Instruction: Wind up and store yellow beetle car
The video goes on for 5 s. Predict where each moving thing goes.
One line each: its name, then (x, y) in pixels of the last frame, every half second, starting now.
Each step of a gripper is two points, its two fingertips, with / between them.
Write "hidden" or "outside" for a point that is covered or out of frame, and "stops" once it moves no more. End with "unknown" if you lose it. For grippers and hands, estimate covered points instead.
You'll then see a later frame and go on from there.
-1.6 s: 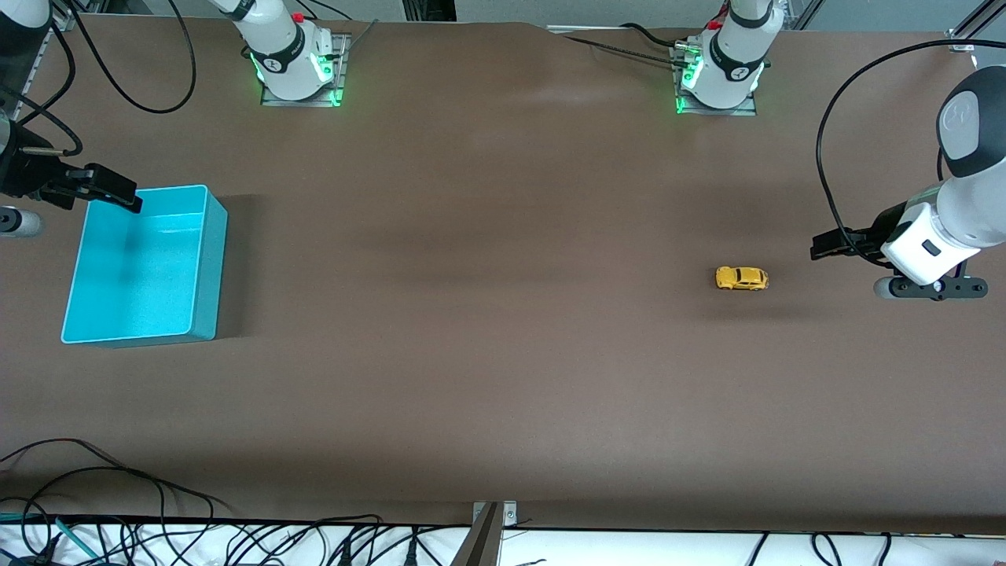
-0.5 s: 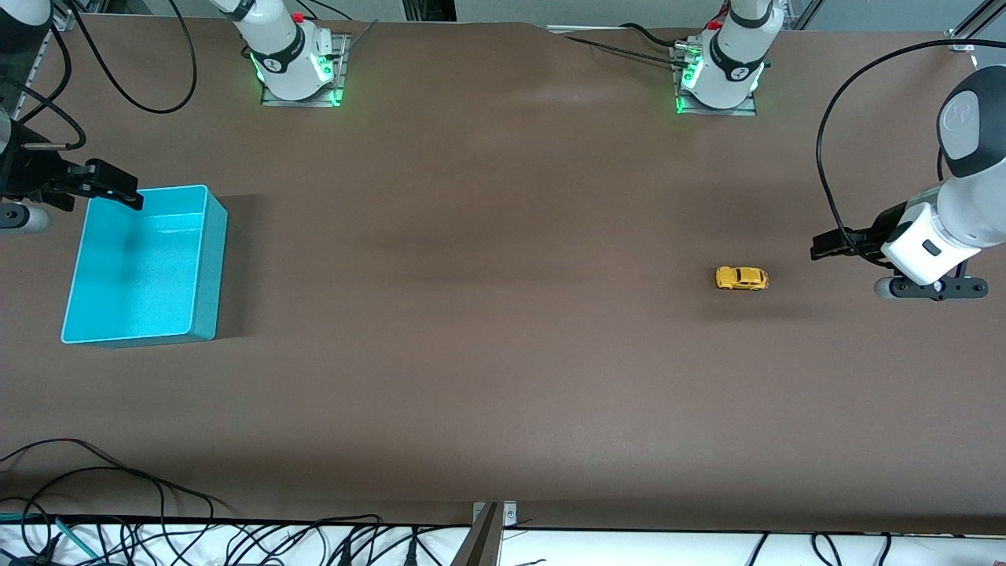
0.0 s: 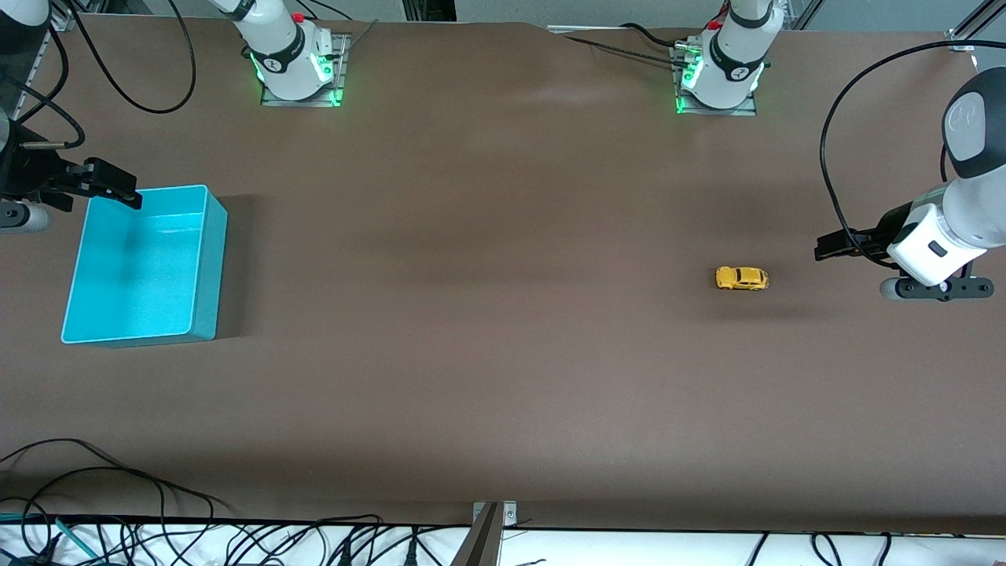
robot's left gripper: (818, 254)/(870, 255) (817, 255)/(869, 255) (817, 255)/(869, 255) (815, 256)/(866, 256) (806, 271)/(850, 250) (788, 273)/(815, 235) (772, 291)/(776, 249) (761, 294)/(760, 255) (755, 293)/(753, 256) (747, 295)/(744, 258) (740, 287)/(739, 269)

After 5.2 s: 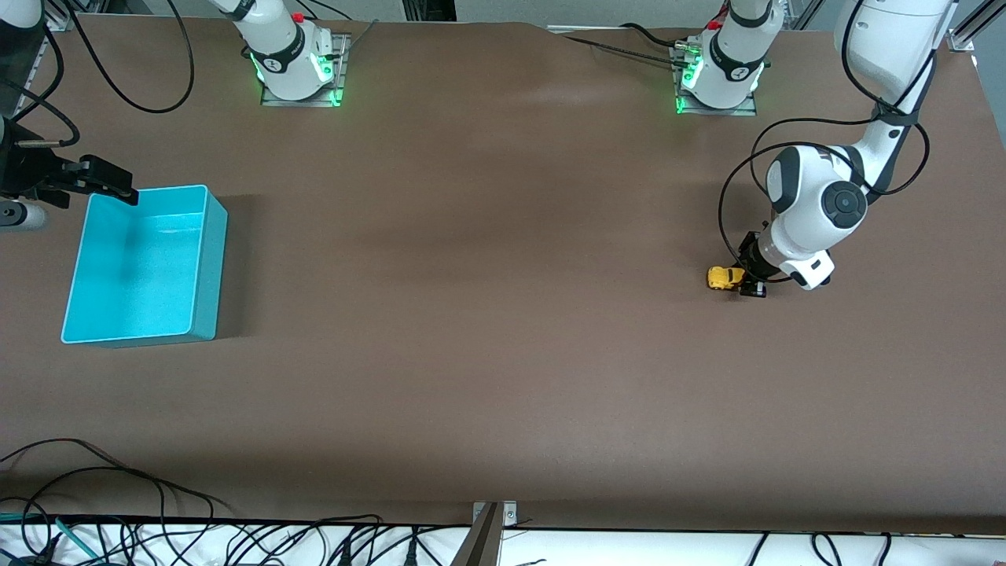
yellow toy beetle car: (732, 278) (683, 277) (666, 286) (690, 289) (718, 292) (749, 294) (765, 294) (735, 293) (704, 292) (620, 291) (396, 292)
robot's left gripper: (733, 290)/(733, 271) (684, 287)/(684, 268) (665, 297)/(664, 278) (683, 300)/(682, 282) (718, 304)/(717, 285) (749, 305)/(748, 287) (768, 306)/(767, 287) (771, 306)/(771, 287) (775, 311)/(774, 279) (778, 316)/(778, 276) (786, 331)/(794, 290)
robot's right gripper: (69, 201)/(133, 198) (70, 201)/(133, 198) (70, 201)/(134, 198) (71, 201)/(134, 199) (72, 201)/(135, 198) (73, 202)/(136, 199) (73, 202)/(136, 199) (74, 201)/(137, 198) (74, 200)/(137, 197) (91, 203)/(153, 198) (101, 204)/(164, 197)

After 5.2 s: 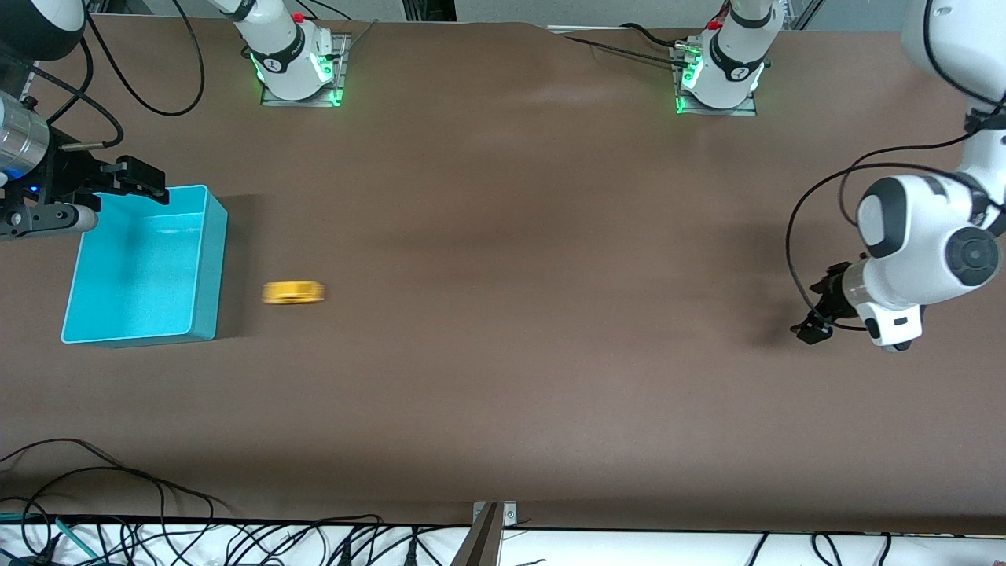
yellow toy beetle car: (292, 292) (279, 292) (266, 292) stops
robot's left gripper: (793, 330)/(811, 292) (801, 323)/(832, 292) (801, 315)/(843, 293) (820, 312)/(868, 297) (830, 311)/(879, 295) (839, 307)/(890, 295) stops
robot's right gripper: (101, 204)/(163, 198) (107, 209)/(168, 203) (130, 220)/(191, 210) (196, 235)/(249, 215) (209, 260)/(244, 222) (222, 268)/(244, 227) (234, 284)/(249, 244) (244, 301)/(255, 262) (251, 306)/(262, 269) (253, 305)/(263, 270) (258, 298)/(263, 281)

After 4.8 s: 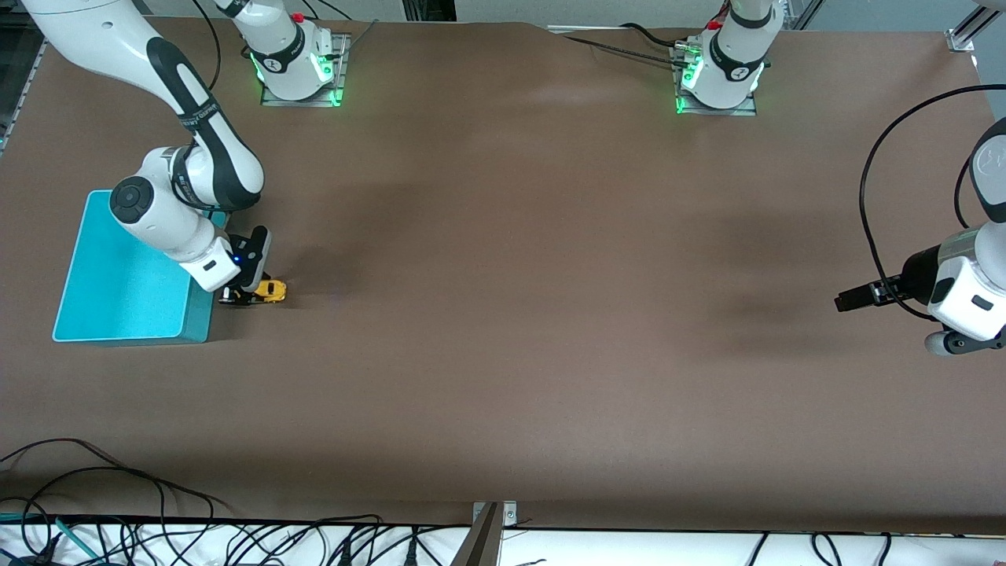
yellow toy beetle car: (261, 291) (259, 292) (248, 280) (224, 256) (188, 240) (155, 234) (140, 240) (149, 258) (156, 261) stops
robot's right gripper: (257, 300)/(264, 277) (257, 299)/(262, 283) (245, 289)/(250, 272) (219, 260)/(224, 242) (182, 248)/(187, 229) (146, 240)/(148, 222) (136, 250)/(137, 232) (146, 265)/(147, 248) (152, 268)/(154, 251) (148, 274)/(152, 247) (137, 275)/(144, 236)

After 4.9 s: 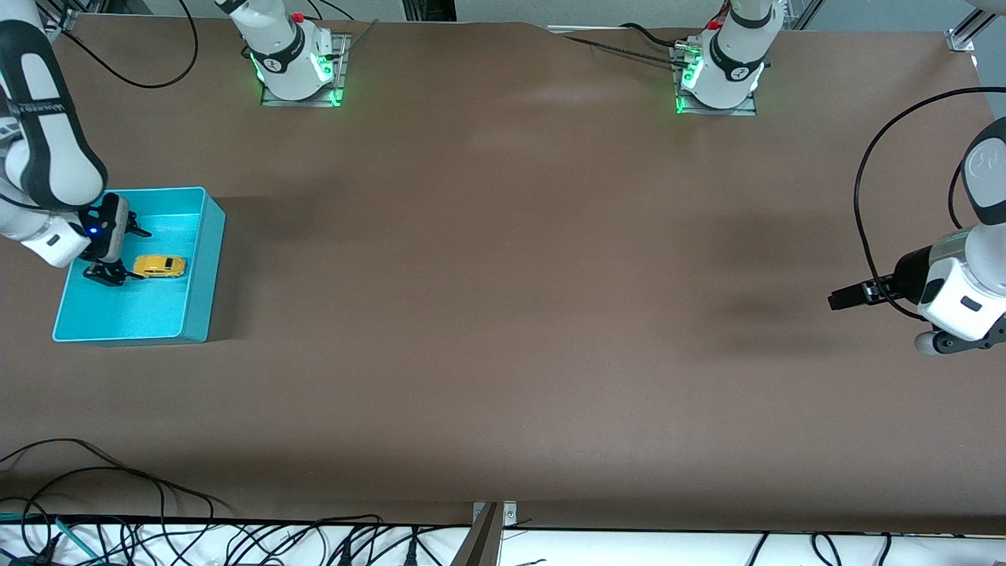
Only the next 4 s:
robot's left gripper: (832, 302)/(884, 292) (800, 263)/(850, 255) (813, 239)/(864, 230) (859, 238)/(917, 227) (817, 265)/(875, 259) (812, 270)/(870, 265) (797, 268)/(856, 265) stops
robot's right gripper: (139, 276)/(146, 237) (117, 268)/(136, 227) (134, 256)/(173, 221) (165, 230)/(219, 210) (171, 201)/(229, 189) (156, 176)/(217, 165) (133, 174)/(194, 165) (136, 210)/(197, 201) (137, 215)/(198, 206)

